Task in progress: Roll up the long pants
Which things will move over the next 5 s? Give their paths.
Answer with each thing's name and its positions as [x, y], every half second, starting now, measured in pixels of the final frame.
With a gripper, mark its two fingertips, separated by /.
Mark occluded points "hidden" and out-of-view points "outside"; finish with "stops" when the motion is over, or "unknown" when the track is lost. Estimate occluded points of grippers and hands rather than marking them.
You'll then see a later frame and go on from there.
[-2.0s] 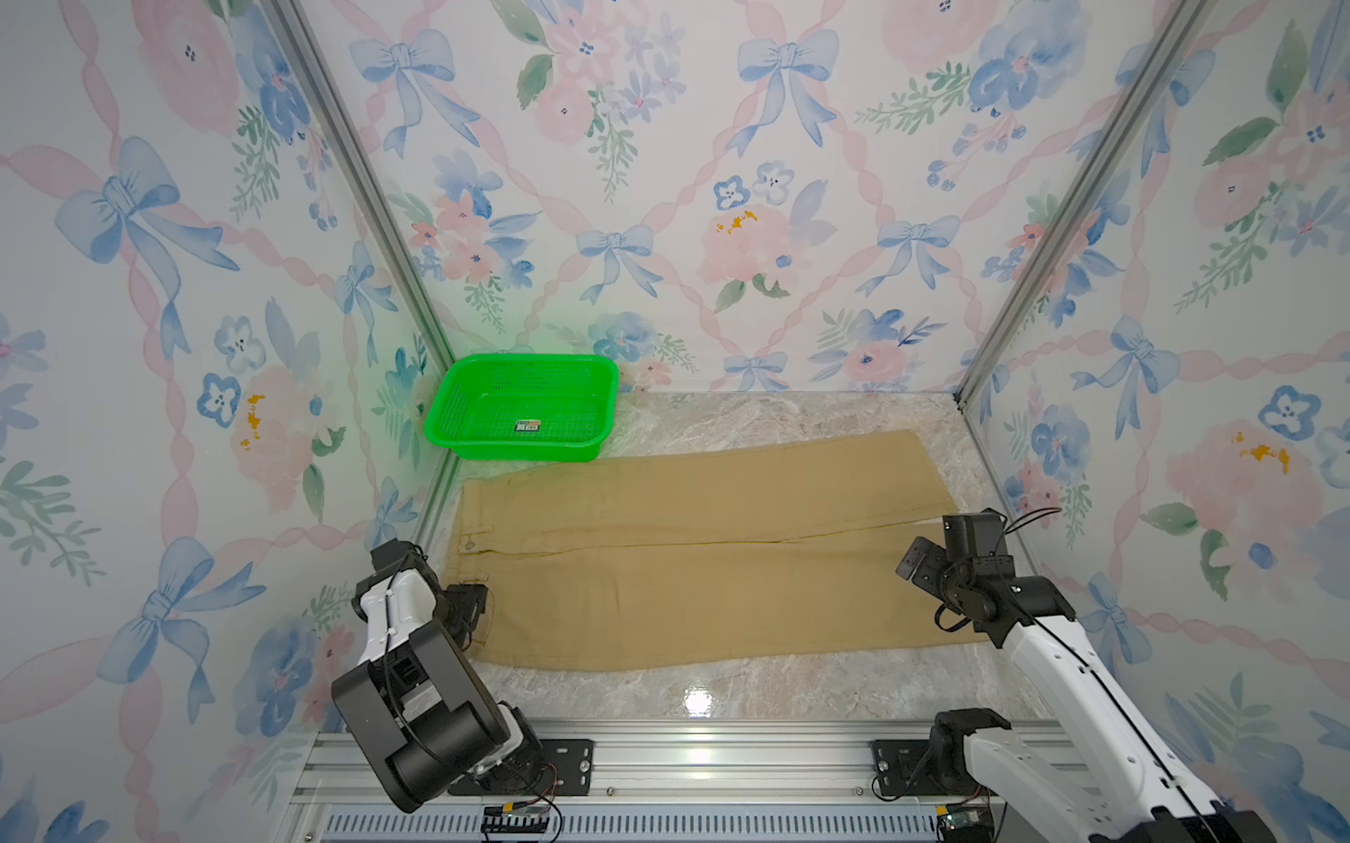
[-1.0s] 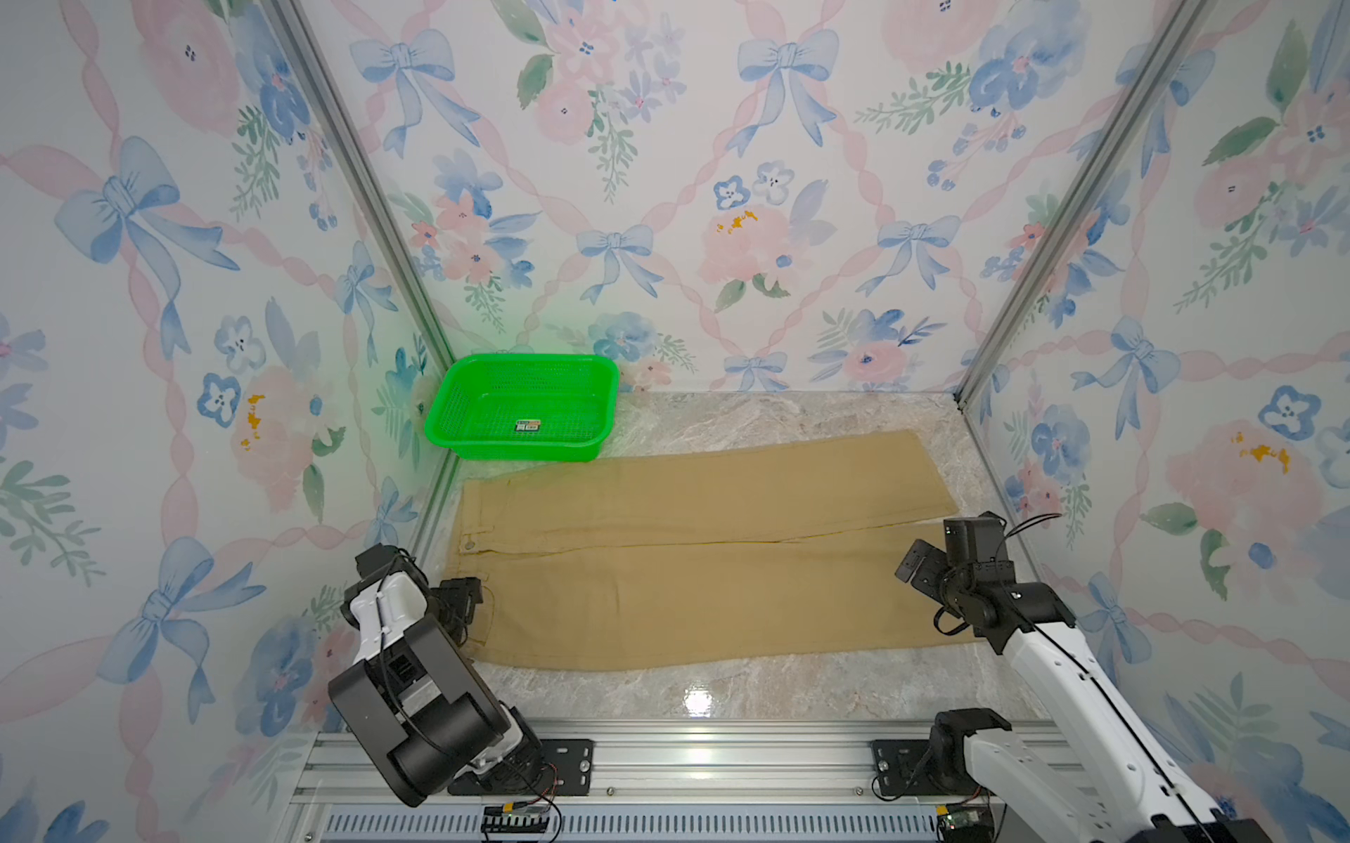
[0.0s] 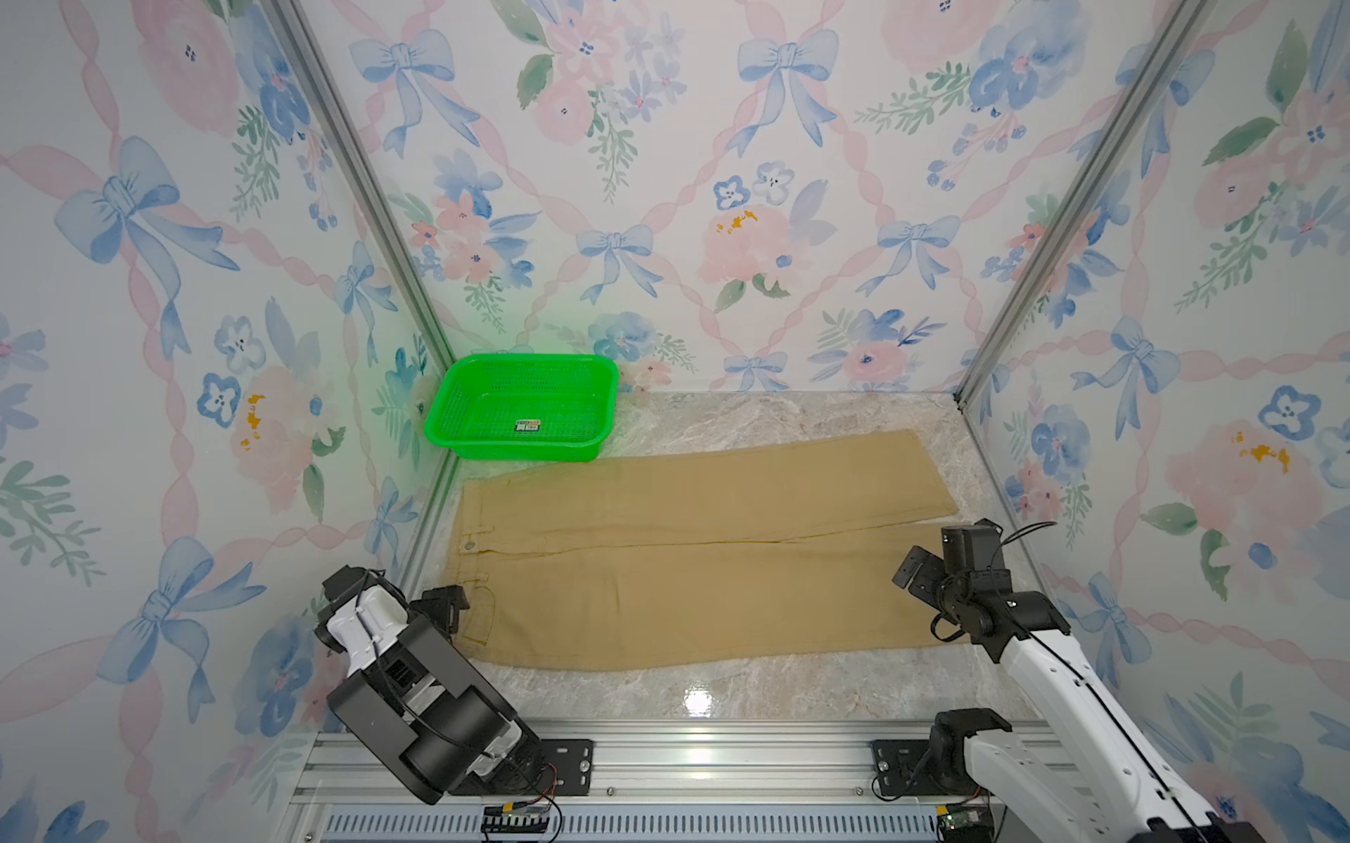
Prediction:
robot's left gripper: [464, 667]/[467, 609] [465, 657]/[467, 600] [501, 551]/[536, 508] [519, 482]/[557, 449] [559, 469]/[584, 436] [603, 481]/[632, 453] [635, 489]/[670, 466] [624, 495]/[661, 470] [633, 487]/[639, 482] [583, 506]/[597, 494] [469, 625]/[487, 573]
robot's right gripper: [907, 564]/[961, 597] [907, 561]/[960, 594] [904, 562]/[957, 593] [898, 546]/[952, 575] [899, 544]/[952, 574] [888, 536]/[941, 563] [863, 529]/[910, 551] [836, 513]/[881, 532] [840, 509]/[887, 527] [851, 521]/[902, 540] [863, 532]/[916, 553]

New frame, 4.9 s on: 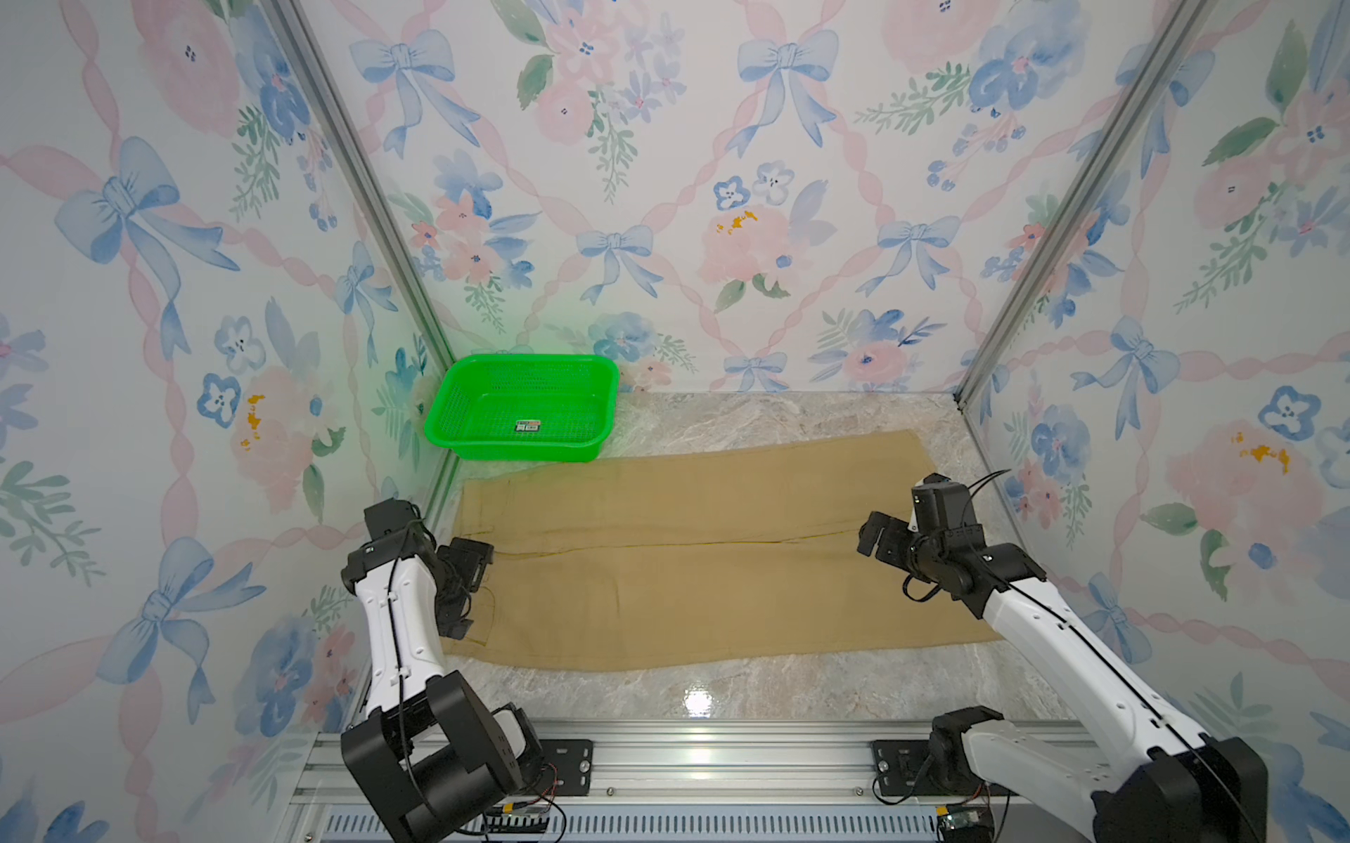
robot's left gripper: [472, 619]/[491, 563] [452, 654]/[470, 602] [454, 663]/[472, 613] [481, 542]/[492, 508] [495, 557]/[507, 517] [495, 537]/[512, 500] [505, 537]/[530, 506] [502, 549]/[529, 521] [505, 550]/[535, 526] [502, 557]/[533, 534] [509, 546]/[523, 535]
robot's right gripper: [863, 530]/[915, 551] [863, 531]/[916, 552] [861, 533]/[914, 554] [860, 530]/[912, 551] [852, 526]/[904, 546] [843, 514]/[891, 536] [834, 504]/[881, 526] stops

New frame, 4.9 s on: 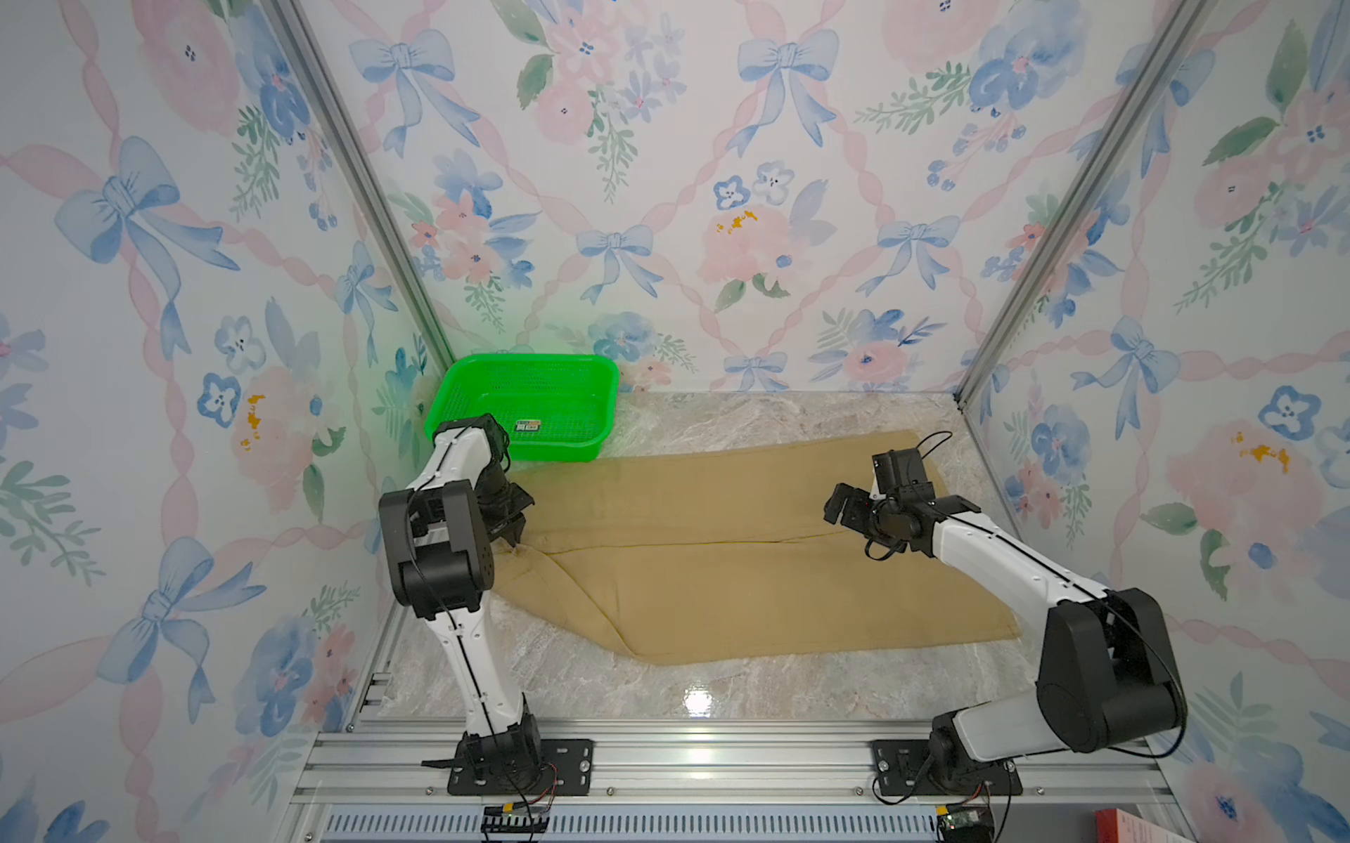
khaki long pants: [738, 548] [738, 548] [738, 548] [738, 548] [740, 546] [738, 548] [738, 548] [738, 546] [738, 541] [710, 514] [691, 505]
robot's left gripper: [516, 544]/[518, 543] [511, 549]/[527, 536] [503, 546]/[530, 525] [520, 550]/[520, 549] [486, 538]/[486, 538] [475, 567]/[475, 567] [472, 558]/[472, 558] [468, 561]/[468, 561] [463, 555]/[463, 554] [447, 517]/[448, 517] [439, 470]/[439, 470]
robot's right gripper: [828, 506]/[873, 527] [826, 507]/[872, 528] [825, 507]/[870, 529] [827, 507]/[872, 528] [869, 517]/[915, 545] [953, 564]/[997, 607] [989, 609]/[1030, 659] [1001, 620]/[1023, 645] [1011, 602]/[1013, 604] [1018, 499]/[1019, 502] [959, 447]/[960, 450]

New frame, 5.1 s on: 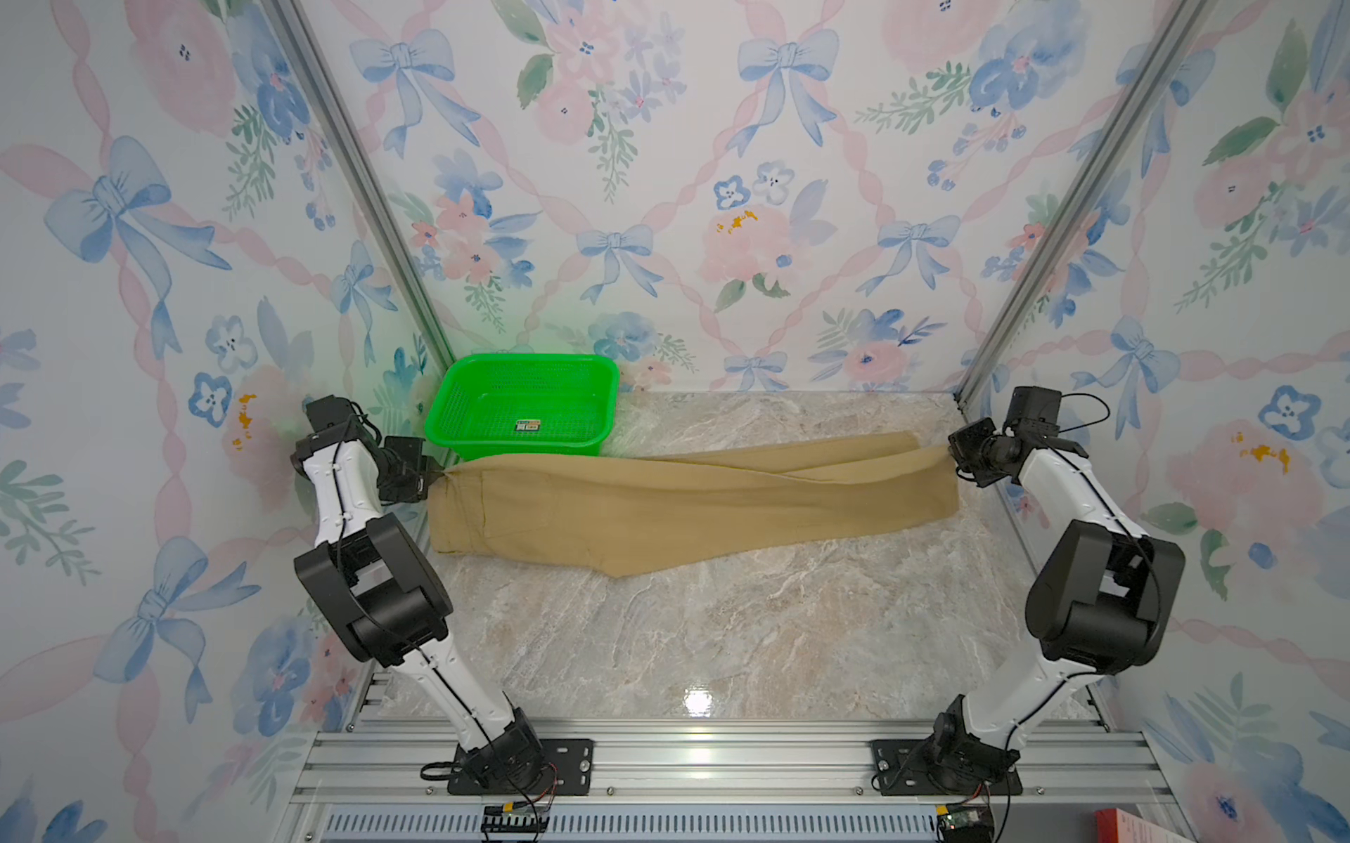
khaki long pants: [688, 504] [688, 504] [688, 504] [688, 504] [689, 505] [690, 506] [690, 507] [696, 511] [710, 520] [725, 529] [679, 531]
robot's left gripper: [441, 471]/[441, 470] [446, 471]/[446, 471] [448, 471]/[448, 470] [455, 471]/[455, 471] [454, 480]/[456, 468] [466, 503]/[473, 467] [496, 513]/[505, 478] [519, 501]/[531, 467] [532, 523]/[547, 487] [541, 519]/[556, 483] [548, 516]/[563, 480]
robot's right gripper: [953, 448]/[954, 450] [938, 433]/[939, 435] [933, 433]/[934, 436] [928, 444]/[931, 449] [924, 408]/[934, 433] [924, 459]/[946, 482] [932, 492]/[946, 501] [955, 530]/[957, 531] [1049, 529]/[1051, 531] [1006, 450]/[1007, 451] [717, 366]/[719, 367]

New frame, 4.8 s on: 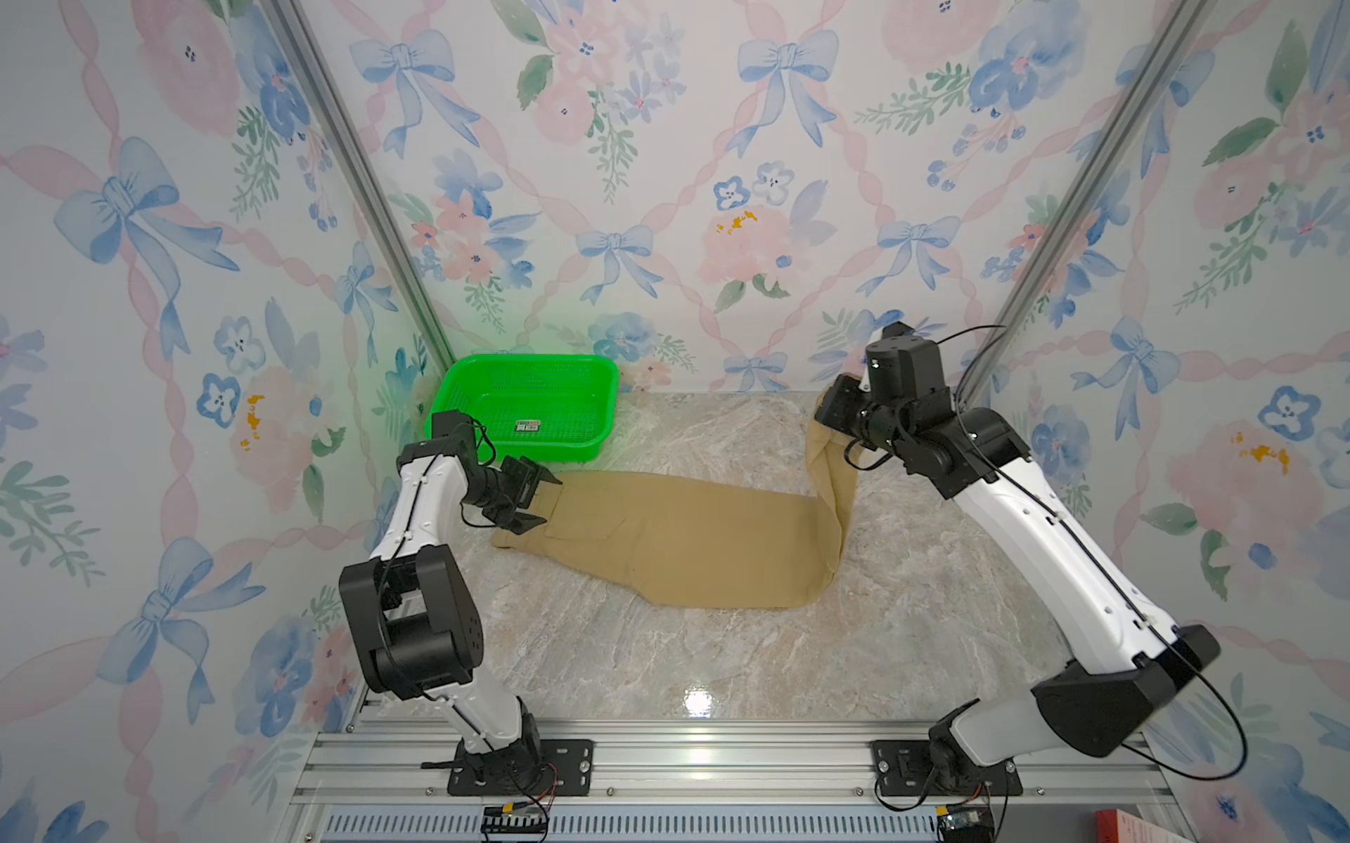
khaki long pants: [696, 531] [654, 531] [650, 533] [646, 533] [647, 535] [646, 533] [650, 532] stops
robot's left gripper: [546, 517]/[560, 482] [542, 517]/[556, 482] [529, 519]/[542, 483] [524, 515]/[537, 477] stops
robot's right gripper: [829, 393]/[831, 394] [648, 417]/[649, 418] [596, 452]/[598, 453] [567, 469]/[568, 469] [573, 543]/[574, 543] [576, 464]/[578, 464] [670, 397]/[671, 397] [590, 469]/[591, 469] [602, 424]/[604, 424] [586, 444]/[588, 444] [636, 397]/[638, 397]

